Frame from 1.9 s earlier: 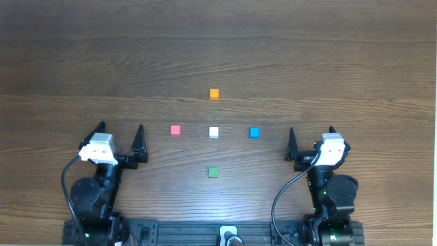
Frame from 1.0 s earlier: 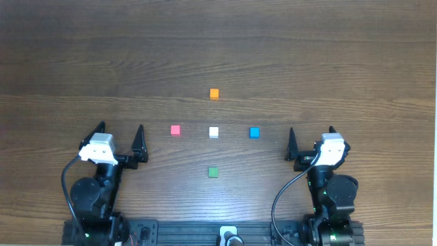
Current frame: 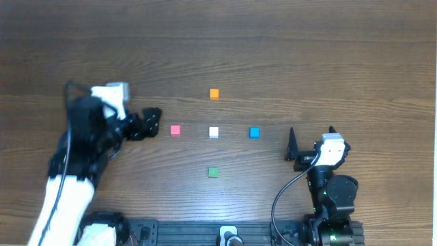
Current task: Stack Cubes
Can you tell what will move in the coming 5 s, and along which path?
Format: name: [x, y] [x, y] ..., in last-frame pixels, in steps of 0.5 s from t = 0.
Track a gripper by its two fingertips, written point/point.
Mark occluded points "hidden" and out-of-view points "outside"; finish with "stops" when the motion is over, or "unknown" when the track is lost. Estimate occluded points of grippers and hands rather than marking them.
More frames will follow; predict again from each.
robot's left gripper: [132, 112]/[162, 109] [165, 122]/[195, 121] [164, 130]/[192, 129] [165, 131]/[188, 129] [169, 130]/[185, 129] [173, 130]/[186, 129] [175, 130]/[184, 130] [176, 130]/[182, 130] [209, 121]/[216, 120] [213, 127]/[219, 126] [212, 129]/[219, 128]

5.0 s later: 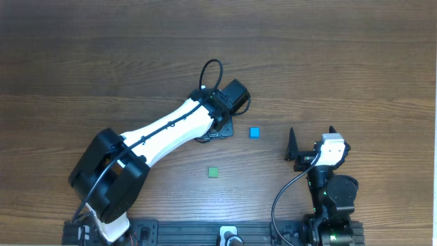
robot's left gripper: [212, 129]/[219, 128] [212, 129]/[219, 128] [213, 128]/[220, 127] [213, 128]/[220, 128] [213, 129]/[219, 128] [208, 130]/[223, 128] [204, 119]/[227, 117] [204, 87]/[224, 84] [208, 90]/[225, 88] [209, 95]/[223, 93] [213, 94]/[219, 94]

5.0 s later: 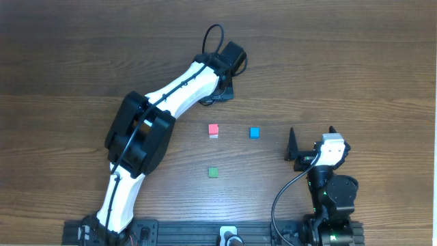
robot's left gripper: [213, 94]/[219, 94] [216, 92]/[223, 91] [217, 122]/[224, 121] [214, 126]/[221, 125] stops

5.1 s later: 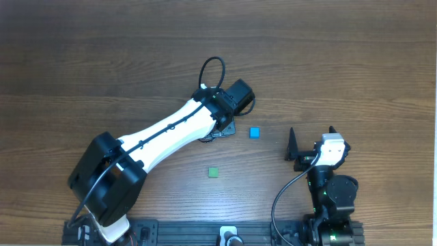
robot's left gripper: [211, 127]/[219, 126] [210, 127]/[221, 125] [199, 118]/[230, 111] [120, 65]/[152, 45] [81, 96]/[118, 86] [97, 113]/[134, 113] [95, 120]/[131, 119] [99, 125]/[134, 123] stops
robot's right gripper: [292, 130]/[328, 128] [292, 130]/[328, 128] [292, 130]/[328, 128] [292, 130]/[328, 128] [292, 129]/[328, 128] [292, 130]/[328, 128] [292, 130]/[328, 128] [292, 130]/[328, 128] [292, 130]/[328, 128] [293, 127]/[330, 125] [278, 130]/[312, 122]

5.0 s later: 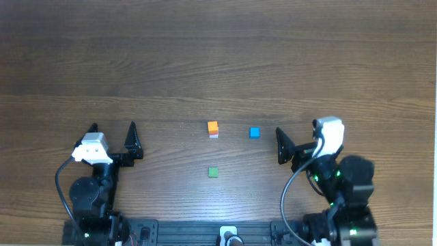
robot's right gripper: [278, 130]/[312, 122] [258, 129]/[288, 121] [210, 155]/[240, 147] [199, 163]/[232, 160] [200, 168]/[231, 169] [201, 170]/[230, 171] [204, 172]/[225, 173] [204, 172]/[222, 172] [206, 172]/[220, 172] [208, 172]/[218, 172] [209, 172]/[215, 172]

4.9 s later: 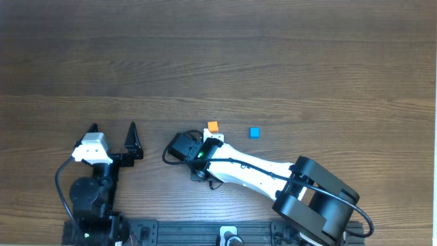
robot's right gripper: [209, 172]/[215, 172] [210, 172]/[215, 173] [209, 146]/[214, 146] [215, 123]/[220, 123] [211, 124]/[217, 124] [211, 124]/[216, 124] [210, 124]/[215, 124] [210, 124]/[215, 124] [210, 124]/[215, 124] [209, 125]/[216, 125] [206, 126]/[220, 125]

